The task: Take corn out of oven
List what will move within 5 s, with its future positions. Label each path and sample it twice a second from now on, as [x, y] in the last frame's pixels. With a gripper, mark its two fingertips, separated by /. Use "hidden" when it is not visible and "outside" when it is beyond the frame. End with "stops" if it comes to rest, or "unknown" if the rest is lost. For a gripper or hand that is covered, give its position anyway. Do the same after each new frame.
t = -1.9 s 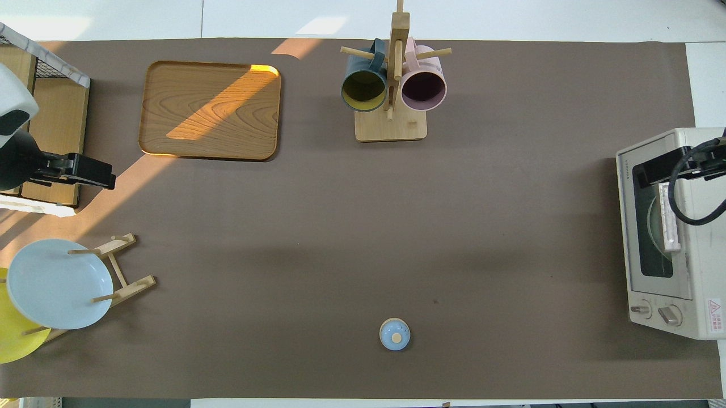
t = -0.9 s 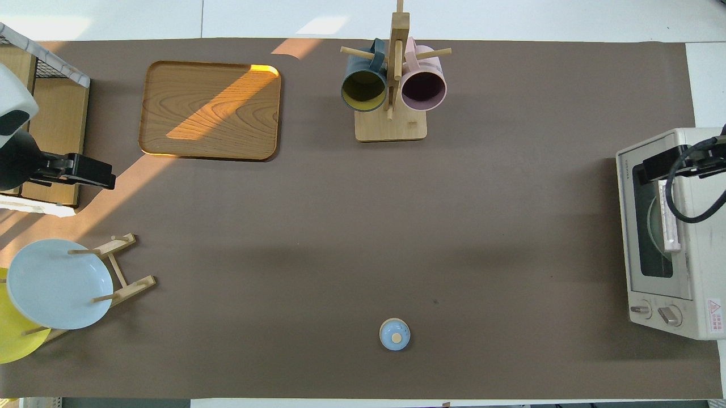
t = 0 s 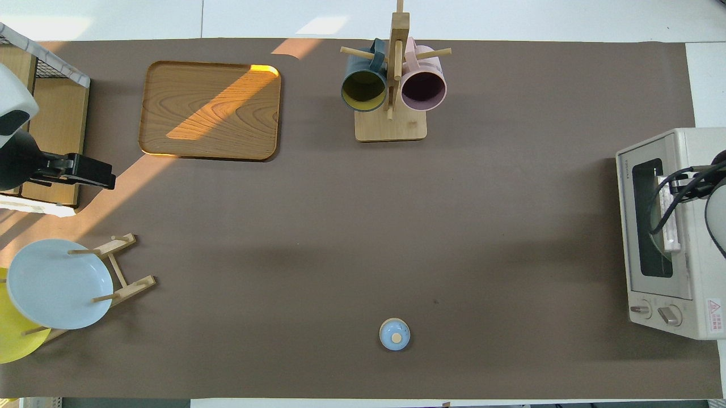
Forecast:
toaster oven door: [655, 215] [655, 215] [652, 215] [626, 217] [598, 220] [590, 222] stops
pale green plate: [682, 223] [682, 223] [682, 223] [682, 223] hidden hidden hidden [682, 223] hidden hidden [613, 208]
robot's right gripper: [682, 196]/[682, 196] [679, 205]/[678, 205] [669, 208]/[669, 208] [614, 210]/[614, 210] [560, 209]/[560, 208] [544, 210]/[544, 210] [540, 207]/[537, 207] [555, 199]/[534, 195] [614, 218]/[590, 215] [607, 223]/[589, 222] [573, 218]/[570, 218]

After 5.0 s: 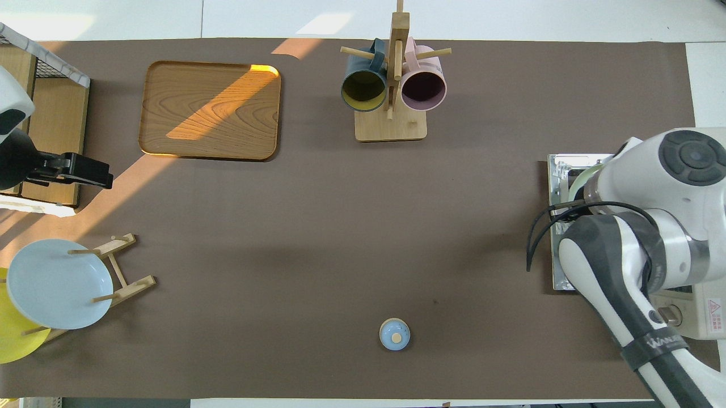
toaster oven door: [589, 222] [589, 222] [589, 222] [589, 222] [589, 222] [589, 222] [589, 222] [596, 221] [633, 217] [649, 216] [655, 215]
pale green plate: [609, 206] hidden [428, 218] [421, 219] hidden [421, 219] stops
yellow corn cob: hidden hidden [446, 223] [441, 224] hidden [417, 218] stops
robot's left gripper: [105, 179]/[44, 178] [105, 179]/[44, 178] [105, 179]/[45, 177] [108, 175]/[48, 173] [139, 175]/[79, 169] [280, 200]/[228, 191] [386, 226]/[341, 213] [428, 219]/[386, 205] [442, 224]/[403, 210] [448, 233]/[411, 221] [432, 220]/[410, 214]
robot's right gripper: [568, 217]/[565, 217] [487, 209]/[486, 210] [392, 220]/[391, 220] [381, 214]/[377, 213] [433, 195]/[421, 196] [517, 200]/[516, 200] [545, 214]/[544, 214] [559, 211]/[559, 211] [672, 203]/[671, 203] [668, 190]/[667, 190] [669, 186]/[639, 186]

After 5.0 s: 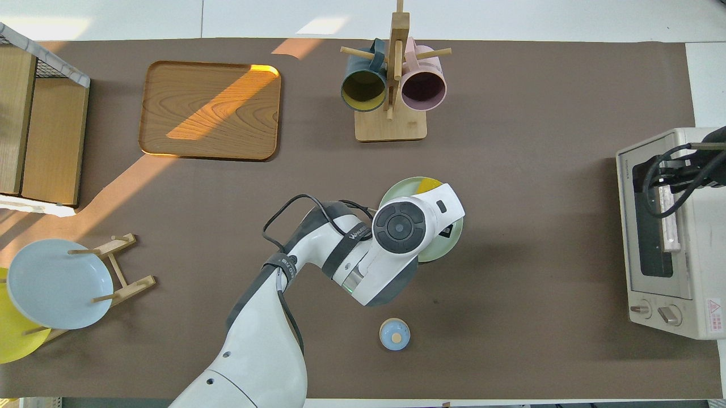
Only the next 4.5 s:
yellow corn cob: [421, 216] [403, 203] [304, 167] [237, 122] [208, 103] stops
robot's left gripper: [431, 220]/[409, 214] [408, 207]/[384, 202] [312, 165]/[288, 163] [226, 118]/[203, 122] [215, 95]/[194, 100] [218, 105]/[198, 109] [216, 95]/[178, 103] [160, 101]/[111, 109] [121, 153]/[61, 160] [137, 183]/[79, 189]
robot's right gripper: [671, 186]/[638, 186] [683, 185]/[627, 185] [684, 188]/[628, 187] [686, 187]/[630, 186] stops

